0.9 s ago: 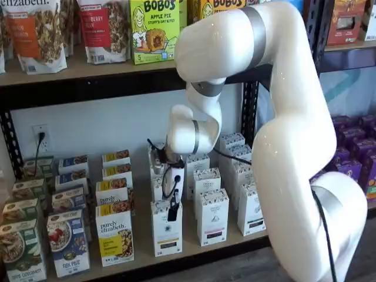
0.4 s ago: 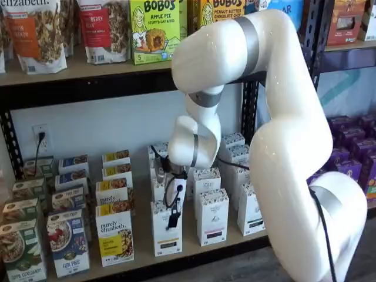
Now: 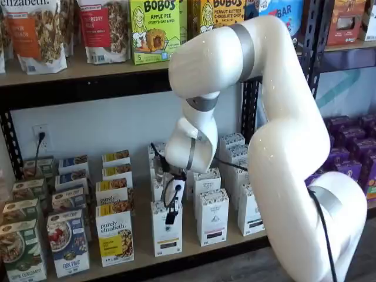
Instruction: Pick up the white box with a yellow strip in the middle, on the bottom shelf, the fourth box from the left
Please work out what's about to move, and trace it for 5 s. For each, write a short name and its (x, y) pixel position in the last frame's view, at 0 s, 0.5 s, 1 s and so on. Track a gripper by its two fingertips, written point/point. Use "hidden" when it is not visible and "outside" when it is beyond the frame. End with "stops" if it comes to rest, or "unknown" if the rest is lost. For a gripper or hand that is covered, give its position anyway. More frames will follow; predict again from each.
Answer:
gripper: (170, 222)/(165, 201) (169, 217)/(164, 197) (168, 216)/(164, 196) (169, 215)/(165, 196) (172, 217)/(167, 199) (171, 220)/(167, 202) (170, 223)/(165, 205) (168, 223)/(165, 208) stops

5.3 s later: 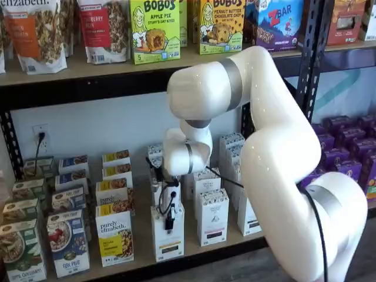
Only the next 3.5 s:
white box with yellow strip: (168, 232) (171, 238) (175, 243) (179, 243) (182, 243) (186, 240) (191, 232) (194, 223)
gripper: (169, 225)/(166, 213) (173, 230)/(169, 218) (176, 237)/(172, 224) (178, 238)/(174, 225) (183, 235)/(179, 222) (188, 232)/(184, 219) (194, 223)/(189, 209) (199, 207)/(193, 193)

